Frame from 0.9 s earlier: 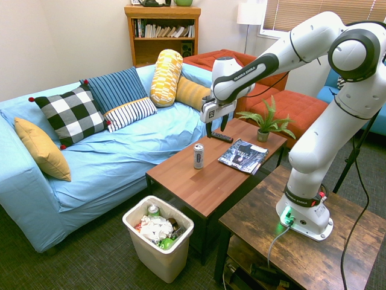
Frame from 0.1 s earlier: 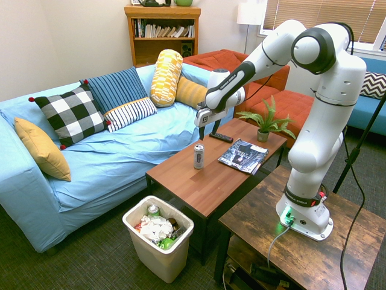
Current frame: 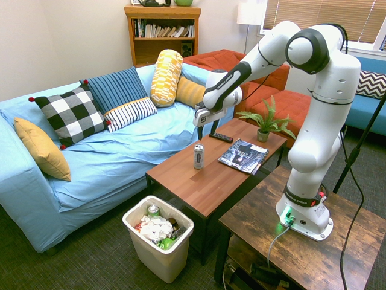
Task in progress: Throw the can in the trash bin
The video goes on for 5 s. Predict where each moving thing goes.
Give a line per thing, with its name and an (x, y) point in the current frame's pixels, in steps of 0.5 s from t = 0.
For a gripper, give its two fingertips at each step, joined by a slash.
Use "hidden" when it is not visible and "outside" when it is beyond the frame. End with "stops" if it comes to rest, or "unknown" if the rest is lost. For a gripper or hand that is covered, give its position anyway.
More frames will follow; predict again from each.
silver drink can: (198, 156) (198, 156) (198, 156) (198, 156) (199, 156) (199, 156) (195, 146) (184, 145) (167, 163) (156, 186) (156, 186)
robot gripper: (200, 139)/(212, 134) (194, 144)/(207, 138) (192, 149)/(205, 144) (191, 153)/(204, 148) (193, 154)/(205, 149) (196, 154)/(206, 150) (192, 146)/(201, 141) (181, 146)/(190, 139) (165, 164)/(173, 155) (154, 188)/(161, 179) (154, 188)/(161, 179)

